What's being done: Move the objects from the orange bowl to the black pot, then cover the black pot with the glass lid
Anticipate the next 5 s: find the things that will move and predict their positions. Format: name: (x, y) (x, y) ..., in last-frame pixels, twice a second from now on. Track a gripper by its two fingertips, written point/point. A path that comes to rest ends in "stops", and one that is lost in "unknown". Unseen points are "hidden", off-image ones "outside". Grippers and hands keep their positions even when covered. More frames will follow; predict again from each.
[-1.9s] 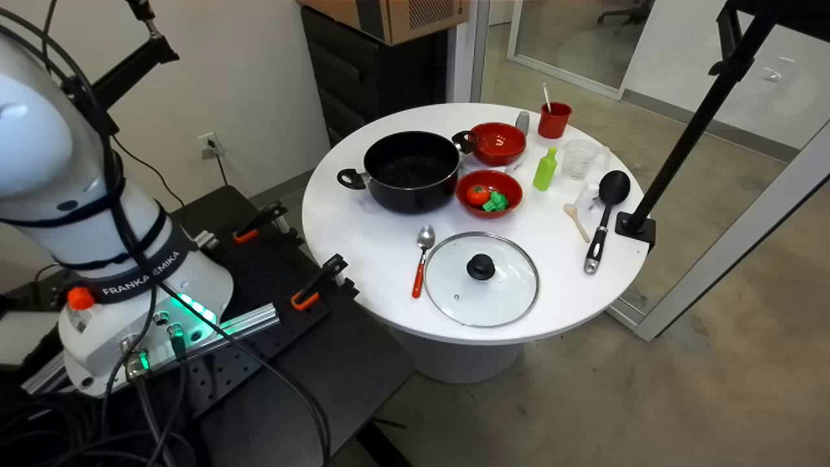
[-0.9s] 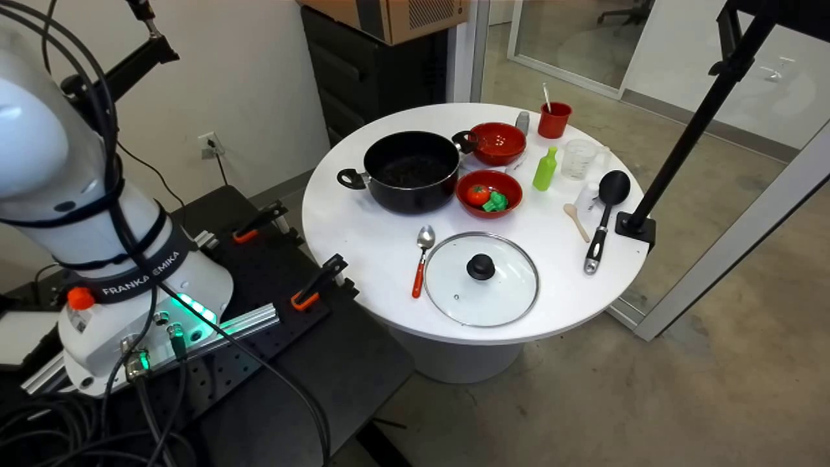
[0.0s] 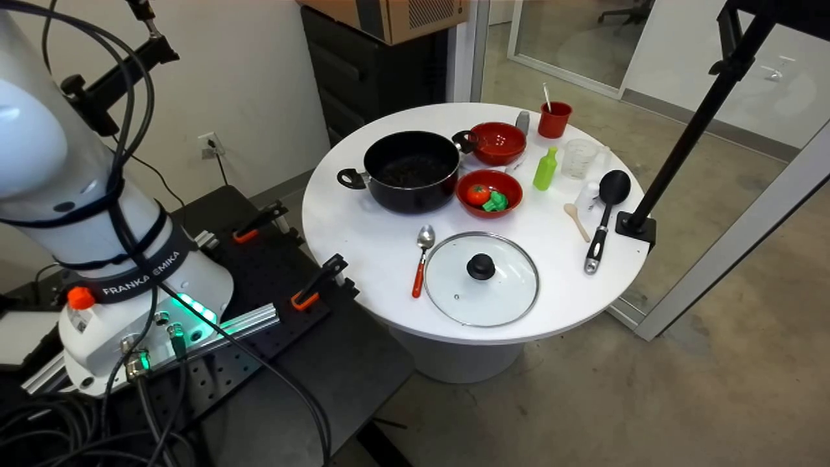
gripper: outside (518, 9)/(469, 22) (494, 119)/(456, 122) (499, 164)/(466, 159) (499, 179)/(471, 166) (501, 184)/(475, 168) (502, 188)/(477, 172) (497, 193)/(473, 178) (494, 198)/(470, 183) (496, 208)/(475, 194) (494, 208)/(485, 202)

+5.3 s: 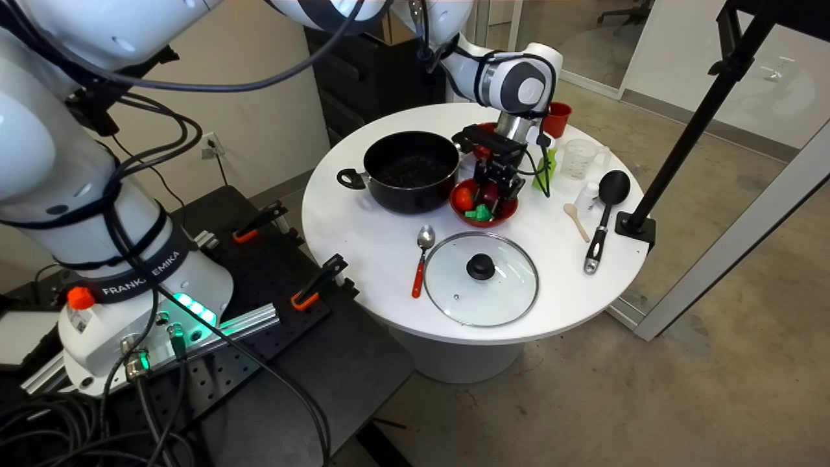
green toy broccoli: (480, 213) (483, 213) (484, 213) (478, 210) (477, 209) (481, 205) (476, 181) (471, 155) (466, 128) (446, 142) (430, 157)
gripper: (494, 214)/(479, 204) (500, 216)/(474, 203) (496, 215)/(470, 203) (488, 217)/(469, 207) (484, 216)/(471, 209) (490, 212)/(478, 205) (502, 196)/(490, 189) (493, 169)/(480, 164) (476, 129)/(463, 125) (449, 132)/(435, 131) (440, 156)/(426, 156)

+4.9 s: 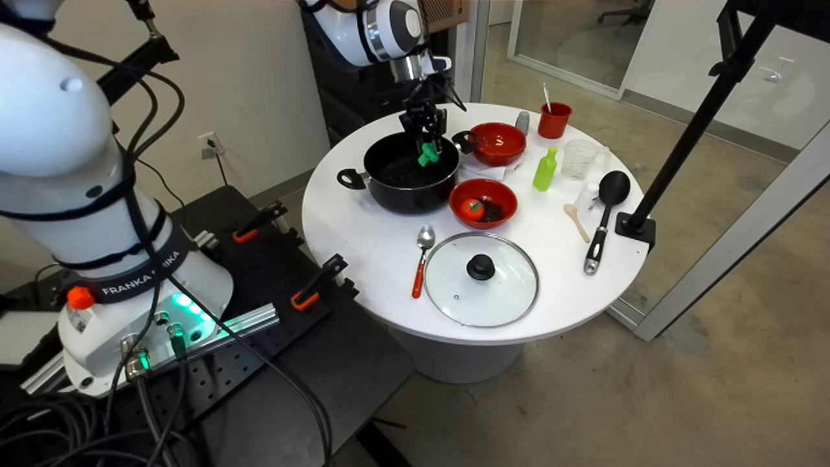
green toy broccoli: (429, 154) (435, 169) (438, 177) stops
gripper: (439, 153)/(425, 153) (445, 169)/(431, 170) (451, 178)/(430, 179) (456, 176)/(426, 178) (466, 155)/(432, 157) (489, 140)/(450, 140) (498, 160)/(463, 149) (498, 175)/(468, 159) (500, 193)/(472, 176) (497, 206)/(471, 188) (497, 214)/(472, 196)

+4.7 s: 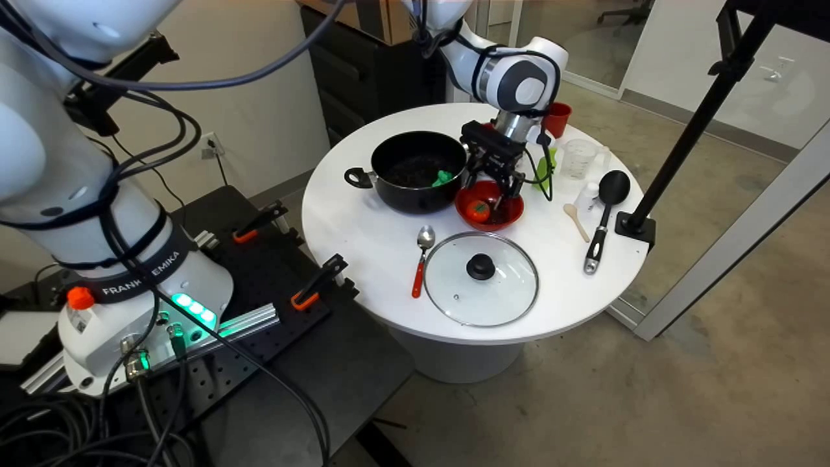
red toy tomato: (479, 210) (479, 210) (479, 211) (479, 210) (470, 183) (462, 157) (448, 140) (429, 155) (430, 175) stops
gripper: (496, 210)/(470, 192) (498, 218)/(473, 200) (493, 225)/(472, 209) (490, 223)/(474, 211) (509, 197)/(492, 186) (501, 146)/(480, 141) (458, 140)/(438, 142) (441, 154)/(422, 156) (443, 181)/(424, 183) (449, 183)/(420, 186) (455, 175)/(425, 178)

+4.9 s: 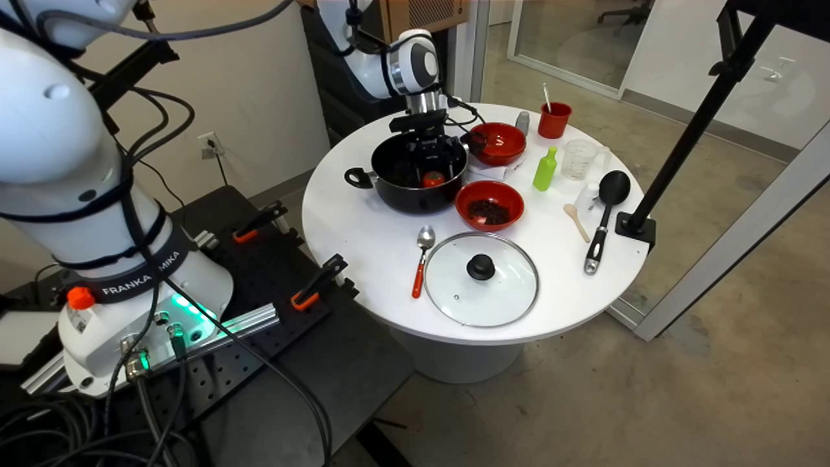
gripper: (453, 178)/(424, 181) (464, 149)/(430, 153) (483, 149)/(445, 152) (520, 176)/(478, 178) (536, 211)/(492, 209) (535, 228)/(491, 227) (542, 240)/(497, 240) (535, 248)/(492, 249) (522, 250)/(481, 251) (512, 248)/(473, 250) (504, 257)/(466, 260)

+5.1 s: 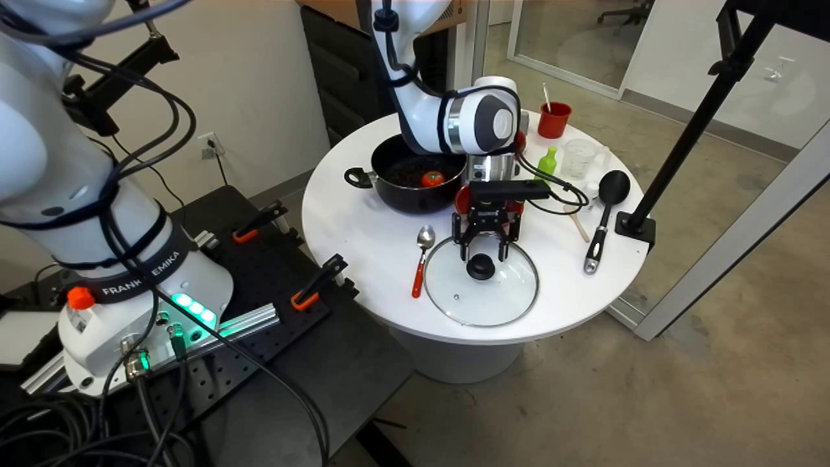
glass lid with black knob: (481, 278) (485, 279) (486, 279) (510, 262) (534, 245) (547, 207) (511, 134) (478, 101) (465, 119) (456, 143) (446, 155)
gripper: (502, 260)/(468, 263) (497, 263)/(476, 265) (498, 264)/(477, 265) (514, 265)/(492, 266) (539, 247)/(514, 248) (561, 188)/(533, 190) (519, 106)/(492, 109) (485, 70)/(461, 72) (474, 106)/(453, 106) (467, 131)/(448, 131) (454, 143)/(436, 145)

